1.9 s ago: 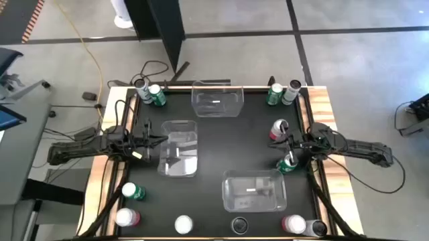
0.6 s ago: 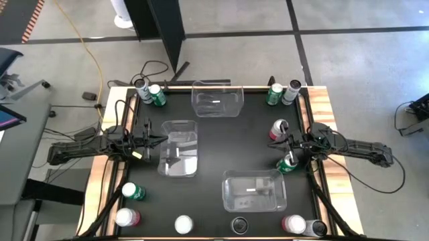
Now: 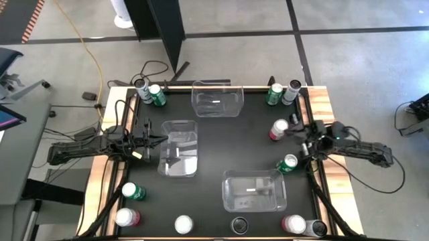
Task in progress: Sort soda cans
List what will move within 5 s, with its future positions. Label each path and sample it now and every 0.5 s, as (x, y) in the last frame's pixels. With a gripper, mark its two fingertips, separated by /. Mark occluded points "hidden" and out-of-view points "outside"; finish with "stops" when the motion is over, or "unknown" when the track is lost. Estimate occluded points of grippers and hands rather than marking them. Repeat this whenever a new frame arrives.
right gripper: (284, 130)/(284, 132) (286, 117)/(286, 119) (288, 104)/(288, 106) (288, 104)/(287, 107) (290, 107)/(289, 116) (289, 112)/(290, 126) (279, 118)/(286, 131) (275, 124)/(284, 133) (272, 127)/(283, 136) stops

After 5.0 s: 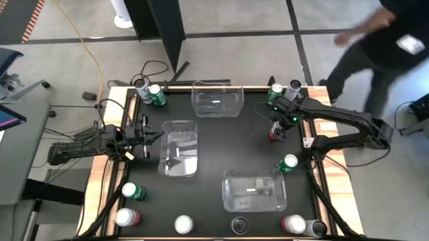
white bottle with red label: (278, 131) (270, 129) (255, 124) (226, 127) (205, 130) (193, 132) stops
left gripper: (165, 131)/(165, 133) (165, 131)/(165, 133) (165, 130)/(165, 132) (164, 129)/(164, 131) (167, 124)/(168, 130) (176, 122)/(179, 134) (184, 123)/(187, 139) (190, 124)/(193, 142) (194, 125)/(197, 141) stops
right gripper: (271, 129)/(281, 137) (265, 128)/(273, 136) (253, 121)/(259, 131) (224, 123)/(228, 134) (203, 126)/(207, 137) (192, 127)/(195, 138) (190, 128)/(193, 138) stops

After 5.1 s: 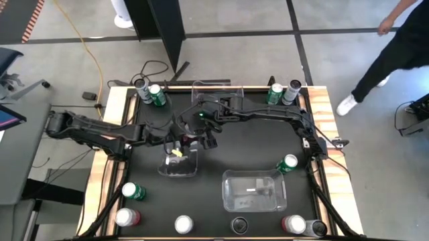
white bottle with red label: (190, 132) (182, 129) (177, 129) (180, 130) (186, 132) (190, 133) stops
left gripper: (194, 127)/(196, 139) (185, 125)/(188, 135) (181, 126)/(184, 136) (185, 127)/(188, 137) (190, 129)/(192, 139) (194, 130)/(196, 140) (194, 130)/(196, 140) (194, 129)/(196, 139) (192, 126)/(195, 136) (189, 124)/(194, 133) (186, 118)/(191, 130)

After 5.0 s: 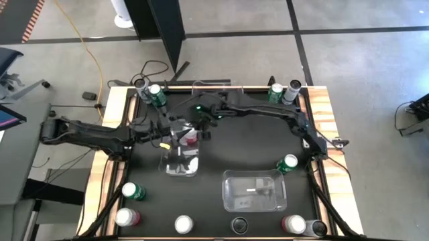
right gripper: (192, 122)/(194, 137) (219, 99)/(223, 114) (263, 99)/(267, 113) (282, 118)/(285, 133) (292, 135)/(298, 150) (290, 151)/(298, 165) (285, 155)/(294, 169) (280, 158)/(290, 172) (278, 160)/(287, 173) (279, 162)/(286, 172) (278, 160)/(284, 171)

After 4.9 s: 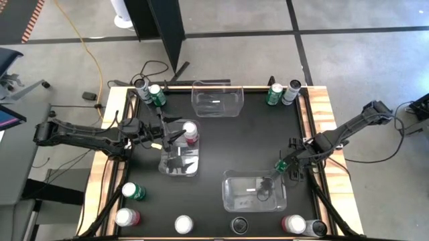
green soda can: (285, 163) (283, 161) (281, 157) (279, 152) (270, 138) (251, 118) (232, 101) (231, 87) (231, 90) (233, 85) (231, 92)
right gripper: (278, 161)/(285, 171) (277, 158)/(283, 169) (275, 154)/(280, 165) (273, 149)/(278, 160) (266, 134)/(270, 145) (248, 114)/(252, 124) (228, 98)/(236, 106) (226, 86)/(236, 92) (226, 88)/(237, 94) (228, 84)/(239, 88) (226, 90)/(237, 95)

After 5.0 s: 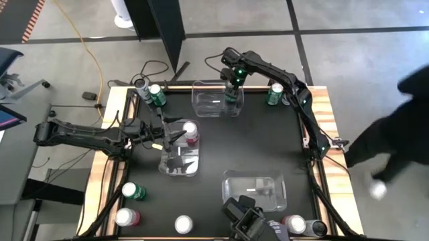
right gripper: (226, 90)/(237, 95) (225, 90)/(238, 96) (224, 90)/(239, 96) (223, 88)/(239, 94) (223, 89)/(239, 95) (222, 90)/(239, 96) (223, 83)/(239, 90) (219, 86)/(235, 94) (216, 111)/(222, 123) (241, 117)/(242, 128) (261, 116)/(260, 124)

